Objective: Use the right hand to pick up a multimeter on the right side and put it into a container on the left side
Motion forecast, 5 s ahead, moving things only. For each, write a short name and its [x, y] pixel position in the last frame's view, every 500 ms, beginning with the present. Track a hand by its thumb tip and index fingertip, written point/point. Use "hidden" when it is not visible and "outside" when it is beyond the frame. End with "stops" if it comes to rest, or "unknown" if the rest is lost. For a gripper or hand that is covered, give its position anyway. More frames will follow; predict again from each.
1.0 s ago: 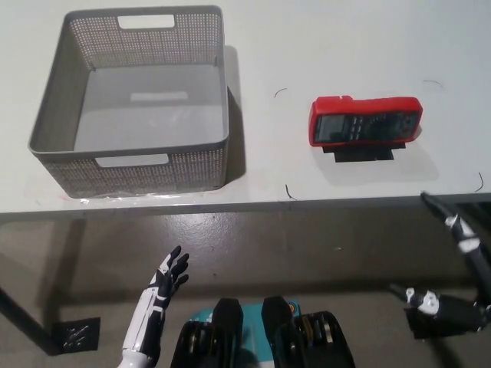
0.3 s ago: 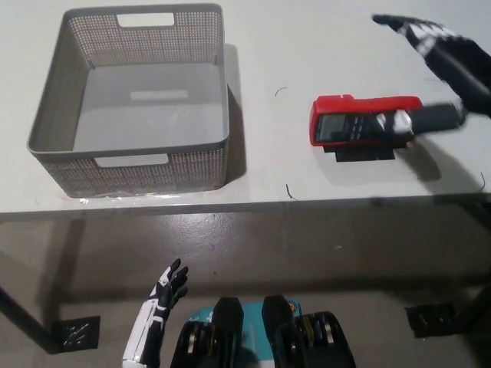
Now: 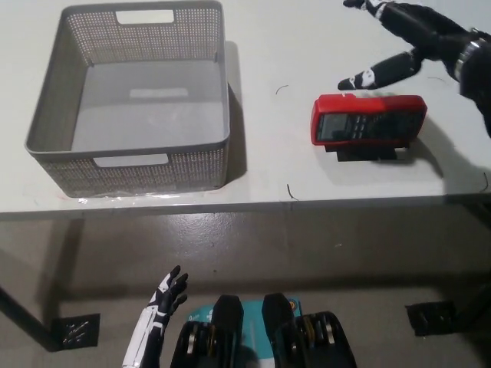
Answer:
red multimeter: [367, 120] [367, 120] [367, 120] [367, 120] [367, 121] [376, 113] [388, 99] [386, 102] [325, 104] [271, 25] [236, 0]
left robot hand: [168, 292]/[179, 266] [168, 301]/[179, 274] [167, 301]/[178, 274] [169, 299]/[179, 273] [169, 298]/[180, 272] [168, 297]/[179, 270] [167, 298]/[178, 271] [167, 300]/[178, 274] [166, 305]/[177, 279] [166, 307]/[177, 281] [172, 317]/[182, 291]
right robot hand: [338, 86]/[344, 3] [335, 92]/[349, 36] [347, 110]/[361, 58] [346, 138]/[356, 85] [352, 150]/[363, 105] [365, 129]/[379, 94] [379, 105]/[397, 76] [384, 96]/[397, 81] [331, 94]/[320, 87] [291, 4]/[275, 6] [249, 0]/[242, 0]

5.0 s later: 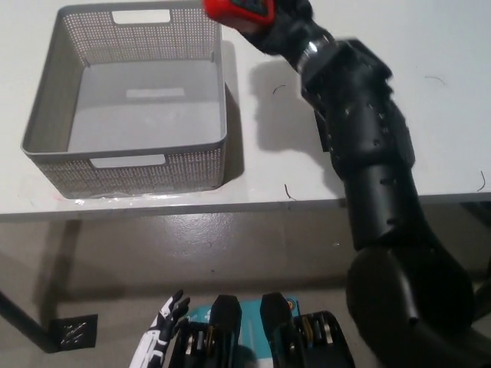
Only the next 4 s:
red multimeter: [236, 0] [134, 37] [132, 92] [120, 118] [110, 128] stops
left robot hand: [172, 317]/[182, 291] [179, 325]/[189, 299] [186, 328]/[196, 302] [191, 336]/[203, 310] [193, 341]/[205, 316] [193, 343]/[205, 318] [193, 344]/[204, 320] [192, 338]/[204, 313] [191, 327]/[203, 301]
right robot hand: [249, 0]/[242, 0] [120, 27]/[143, 14] [122, 77]/[147, 50] [117, 36]/[148, 15] [109, 38]/[145, 12] [170, 51]/[198, 15] [307, 144]/[328, 105] [365, 296]/[375, 243] [369, 343]/[368, 301]

